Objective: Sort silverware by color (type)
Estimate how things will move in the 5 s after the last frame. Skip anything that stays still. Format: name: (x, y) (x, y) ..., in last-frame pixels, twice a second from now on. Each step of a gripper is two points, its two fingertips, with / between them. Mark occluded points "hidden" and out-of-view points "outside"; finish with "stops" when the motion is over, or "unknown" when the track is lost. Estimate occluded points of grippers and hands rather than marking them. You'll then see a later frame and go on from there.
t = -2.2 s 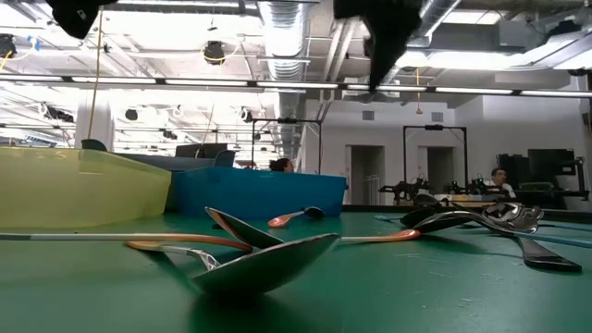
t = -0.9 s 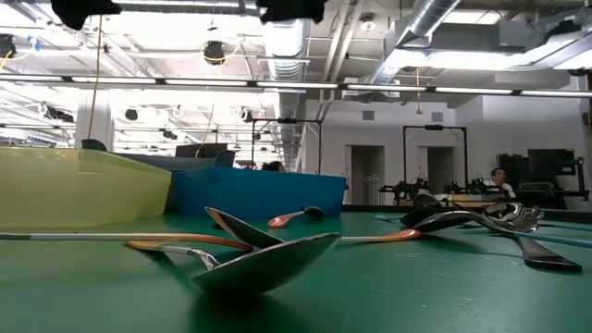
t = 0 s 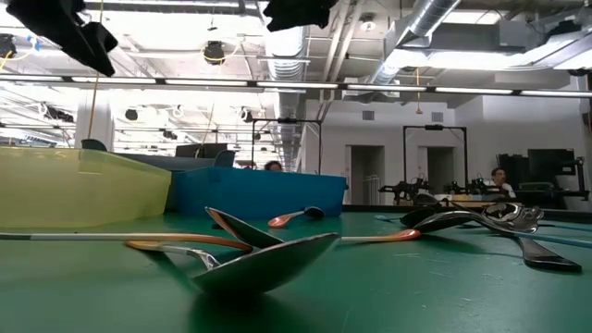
robot's left gripper: (111, 74)/(94, 61) (124, 95)/(105, 83) (123, 129)/(111, 121) (111, 164)/(93, 162) (96, 183)/(77, 183) (93, 199)/(77, 199) (97, 210)/(82, 215) (92, 220)/(85, 223) (94, 203)/(94, 203) (102, 179)/(102, 179) (154, 39)/(148, 25)
robot's right gripper: (263, 17)/(268, 29) (274, 30)/(279, 42) (275, 31)/(280, 43) (296, 43)/(298, 55) (301, 41)/(301, 53) (300, 41)/(301, 53) (300, 41)/(301, 53) (300, 41)/(301, 53) (300, 41)/(301, 53) (300, 41)/(301, 53) (235, 11)/(242, 23)

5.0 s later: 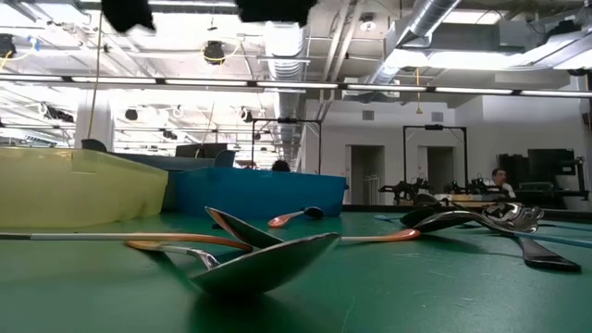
robot's left gripper: (154, 39)/(148, 25) outside outside (134, 59)/(129, 51) (99, 138)/(89, 127) (77, 169)/(64, 165) (88, 190)/(72, 195) (82, 211)/(59, 223) (68, 218)/(65, 220) (74, 208)/(74, 208) (84, 181)/(84, 181)
robot's right gripper: (235, 11)/(242, 23) (148, 31)/(161, 41) (112, 81)/(127, 89) (282, 31)/(282, 42) outside outside/(346, 6) outside/(346, 7) outside/(346, 7) outside/(347, 2) outside outside

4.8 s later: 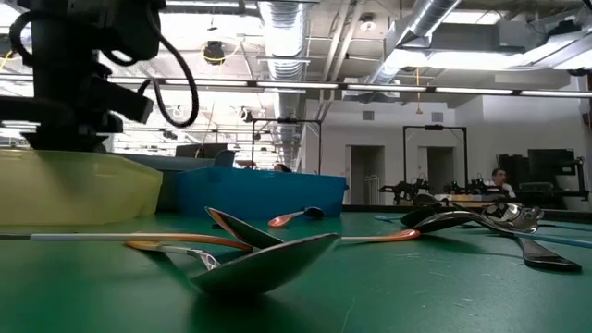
slender metal spoon: hidden (81, 161) (104, 79) (124, 35) (139, 8) (134, 50) (128, 92) hidden hidden hidden hidden
robot's left gripper: (77, 195)/(76, 195) (102, 152)/(102, 152) (141, 74)/(141, 74) outside outside outside (162, 75)/(162, 75) (107, 125)/(107, 125) (95, 160)/(95, 160) (82, 176)/(83, 175) (93, 176)/(104, 173)
robot's right gripper: outside outside outside (310, 1)/(306, 12) (283, 13)/(281, 20) (273, 1)/(271, 12) outside/(269, 12) outside/(273, 13) stops

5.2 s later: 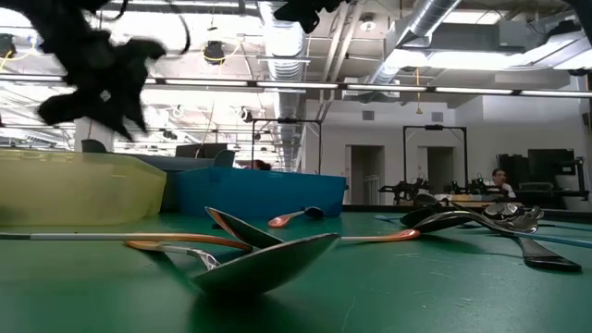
robot's left gripper: (135, 146)/(145, 141) (192, 87)/(200, 83) (178, 110)/(191, 105) (177, 160)/(195, 158) (176, 181)/(195, 180) (181, 184)/(187, 184) (186, 188)/(186, 188) (187, 179)/(188, 179) (185, 179)/(198, 177) (189, 179)/(204, 177) (198, 164)/(206, 167)
robot's right gripper: (282, 0)/(275, 16) (284, 2)/(277, 18) (288, 5)/(280, 21) (288, 5)/(281, 22) (289, 6)/(281, 22) (291, 7)/(283, 24) (292, 1)/(283, 19) (293, 2)/(283, 20) (292, 3)/(283, 19) (295, 5)/(284, 21) (296, 6)/(286, 22)

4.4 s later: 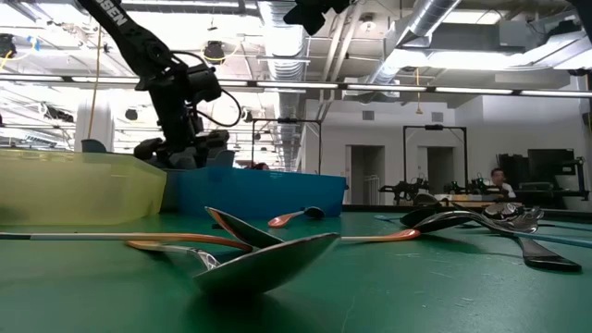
robot's left gripper: (189, 179)/(204, 177) (194, 171)/(205, 173) (198, 158)/(192, 165) (195, 161)/(184, 167) (189, 179)/(176, 184) (184, 186)/(177, 188) (185, 183)/(185, 183) (192, 141)/(192, 141) (220, 54)/(220, 54) (213, 1)/(213, 1) outside
robot's right gripper: (295, 4)/(284, 21) (296, 6)/(286, 22) (298, 6)/(287, 22) (297, 6)/(287, 22) (299, 11)/(289, 26) (299, 12)/(289, 27) (299, 14)/(290, 30) (295, 12)/(287, 28) outside outside outside

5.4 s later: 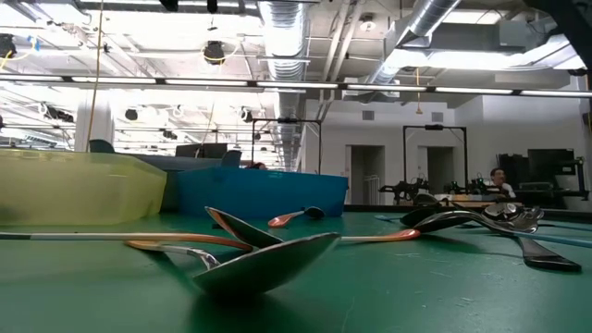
black metal spoon: (211, 0) (215, 0) hidden hidden (178, 4) (116, 57) (109, 78) (97, 88) (86, 82) (83, 109) hidden
robot's left gripper: outside outside outside (205, 8)/(206, 5) outside outside outside stops
robot's right gripper: outside outside outside outside outside (100, 58)/(100, 58) (96, 95)/(96, 95) (86, 104)/(86, 103) (71, 103)/(71, 102) (73, 124)/(74, 121) (73, 128)/(76, 123)

